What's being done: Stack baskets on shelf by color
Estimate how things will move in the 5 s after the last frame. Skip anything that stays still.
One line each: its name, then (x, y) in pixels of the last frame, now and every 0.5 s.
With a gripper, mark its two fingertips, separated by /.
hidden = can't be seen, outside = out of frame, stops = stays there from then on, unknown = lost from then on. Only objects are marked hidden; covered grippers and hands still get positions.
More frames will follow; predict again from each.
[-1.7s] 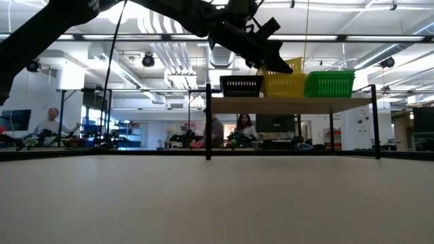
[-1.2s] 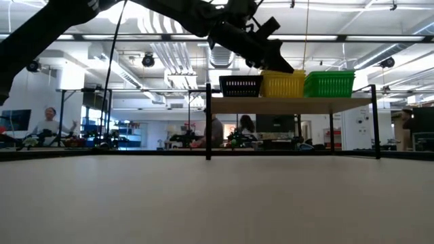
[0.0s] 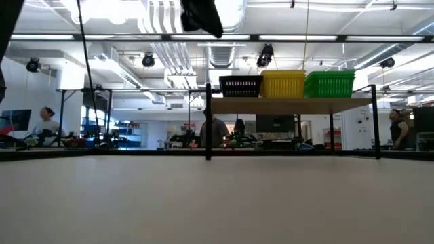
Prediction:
black plastic basket: hidden hidden hidden hidden hidden hidden (235, 60) (236, 70) (237, 76) stops
robot's left gripper: (218, 39)/(219, 36) outside outside outside (204, 34)/(205, 28) (168, 82)/(167, 78) (156, 78)/(155, 73) (161, 78)/(160, 73) (162, 78)/(161, 74) (162, 74)/(162, 70) (167, 40)/(166, 35)
robot's right gripper: outside outside outside outside outside outside (223, 31)/(223, 31) (235, 69)/(235, 69) (237, 71)/(238, 72) (227, 63)/(228, 64) (230, 59)/(230, 59)

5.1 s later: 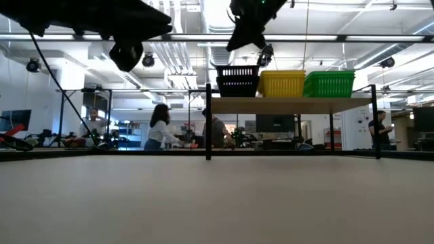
robot's left gripper: (169, 29)/(168, 25) (181, 11)/(180, 7) outside outside outside outside outside (197, 24)/(197, 20) (134, 54)/(134, 50) (124, 70)/(124, 70) (109, 70)/(109, 70)
robot's right gripper: (228, 53)/(228, 53) (240, 70)/(240, 70) (270, 33)/(270, 33) (325, 12)/(325, 12) (351, 25)/(350, 25) (370, 40)/(370, 40) (368, 69)/(368, 69) (364, 68)/(364, 68) stops

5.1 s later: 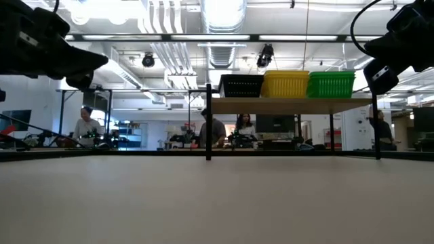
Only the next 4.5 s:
robot's right gripper: (363, 69)/(363, 69) (363, 69)/(363, 69) (363, 69)/(363, 69) (343, 73)/(343, 73) (343, 63)/(343, 63) (364, 66)/(364, 66) (366, 69)/(366, 69) stops

